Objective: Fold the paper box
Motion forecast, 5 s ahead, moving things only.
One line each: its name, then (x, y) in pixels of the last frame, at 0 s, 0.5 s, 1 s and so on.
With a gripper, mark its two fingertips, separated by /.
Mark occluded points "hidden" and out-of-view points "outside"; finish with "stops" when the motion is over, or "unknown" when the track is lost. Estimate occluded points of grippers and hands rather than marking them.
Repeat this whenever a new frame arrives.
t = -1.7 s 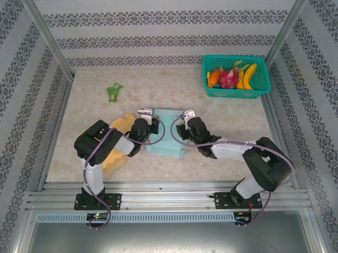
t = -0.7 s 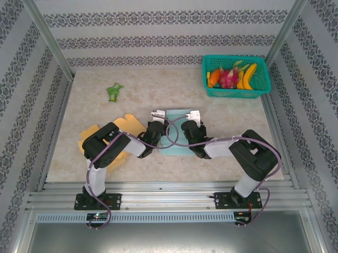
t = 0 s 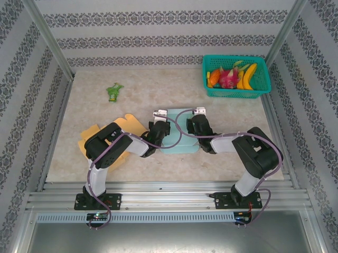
light blue paper box: (180, 131) (181, 131) (181, 131) (180, 130) (178, 129) (178, 128) (181, 126) (178, 129) (174, 132) (168, 136) (166, 139)
robot's left gripper: (162, 117)/(163, 117) (162, 117)/(163, 117) (165, 117)/(166, 117) (160, 116)/(161, 116) (160, 116)/(161, 116) (160, 116)/(161, 116) (162, 112)/(163, 112) (158, 115)/(159, 115) (157, 114)/(159, 114) (170, 110)/(170, 111) (171, 124)/(171, 125)
robot's right gripper: (191, 120)/(196, 119) (192, 121)/(195, 120) (196, 120)/(200, 121) (190, 120)/(197, 120) (191, 116)/(197, 116) (190, 114)/(193, 114) (195, 112)/(196, 112) (188, 117)/(197, 116) (196, 121)/(207, 121) (220, 129)/(235, 129) (220, 135)/(235, 134)

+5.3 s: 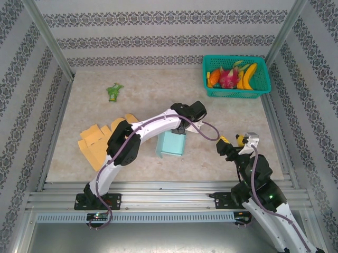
light blue paper box: (172, 140) (172, 137) (173, 133) (173, 133) (172, 133) (171, 131) (172, 133) (173, 135) stops
robot's left gripper: (177, 124)/(177, 125) (179, 120)/(178, 124) (185, 106)/(186, 113) (151, 101)/(164, 109) (158, 114)/(165, 117) (168, 112)/(168, 112) (171, 117)/(171, 117) (176, 119)/(176, 120) (177, 120)/(177, 121) stops
robot's right gripper: (221, 136)/(236, 136) (221, 137)/(236, 136) (222, 137)/(237, 136) (222, 137)/(237, 136) (220, 137)/(235, 137) (211, 134)/(227, 132) (200, 116)/(214, 109) (190, 123)/(197, 112) (189, 125)/(193, 115) (188, 126)/(190, 117) (185, 131)/(186, 122)

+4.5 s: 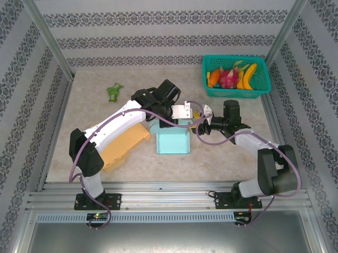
robot's left gripper: (177, 121)/(177, 121) (177, 123)/(177, 123) (179, 122)/(179, 122) (175, 122)/(175, 123) (175, 121)/(175, 122) (176, 122)/(176, 122) (176, 124)/(176, 124) (177, 124)/(177, 124) (177, 124)/(177, 124) (177, 124)/(177, 124) (168, 118)/(171, 124)
robot's right gripper: (188, 126)/(191, 117) (185, 131)/(186, 122) (184, 134)/(185, 123) (197, 131)/(200, 119) (189, 137)/(190, 125) (192, 135)/(193, 123) (191, 134)/(192, 122) (187, 133)/(188, 122) (186, 132)/(187, 125) (186, 128)/(186, 128) (187, 127)/(187, 127)

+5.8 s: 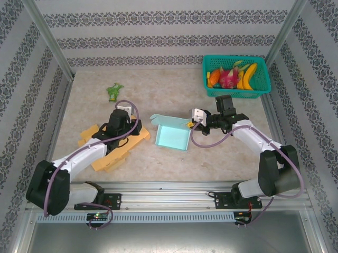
light blue paper box: (172, 132) (173, 132) (172, 135) (170, 139) (169, 140) (170, 140) (171, 140) (170, 142) (170, 143) (174, 142) (175, 140)
robot's left gripper: (137, 123)/(140, 123) (151, 126)/(153, 126) (155, 128)/(157, 128) (151, 130)/(153, 130) (142, 126)/(146, 127) (154, 132)/(159, 133) (153, 137)/(157, 138) (151, 139)/(155, 140) (152, 141)/(157, 142) (158, 139)/(162, 140) (158, 138)/(163, 140)
robot's right gripper: (187, 125)/(187, 125) (188, 125)/(188, 125) (187, 131)/(187, 130) (185, 137)/(185, 135) (186, 141)/(185, 137) (189, 146)/(187, 139) (196, 143)/(195, 130) (195, 124)/(213, 115) (190, 136)/(205, 134) (183, 140)/(193, 138) (184, 139)/(191, 138)

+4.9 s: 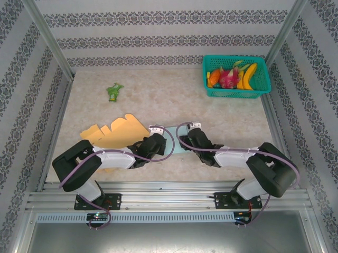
robot's left gripper: (158, 138)/(163, 140) (154, 142)/(161, 143) (153, 150)/(162, 148) (153, 152)/(162, 150) (158, 153)/(167, 151) (163, 155)/(170, 153) (164, 155)/(170, 153) (161, 154)/(167, 153) stops

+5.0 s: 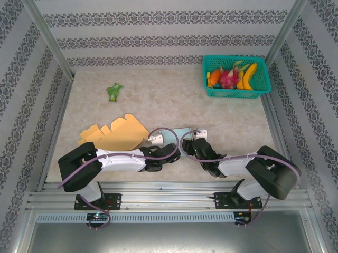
robot's left gripper: (162, 154)/(167, 153) (162, 153)/(167, 152) (162, 154)/(167, 153) (162, 154)/(167, 153) (162, 154)/(167, 153) (162, 154)/(167, 153) (160, 154)/(168, 152) (153, 151)/(170, 145) (159, 145)/(176, 138) (159, 144)/(176, 136) (153, 147)/(170, 139)
robot's right gripper: (186, 140)/(193, 140) (187, 143)/(195, 143) (191, 147)/(199, 146) (188, 150)/(198, 149) (187, 150)/(194, 149) stops

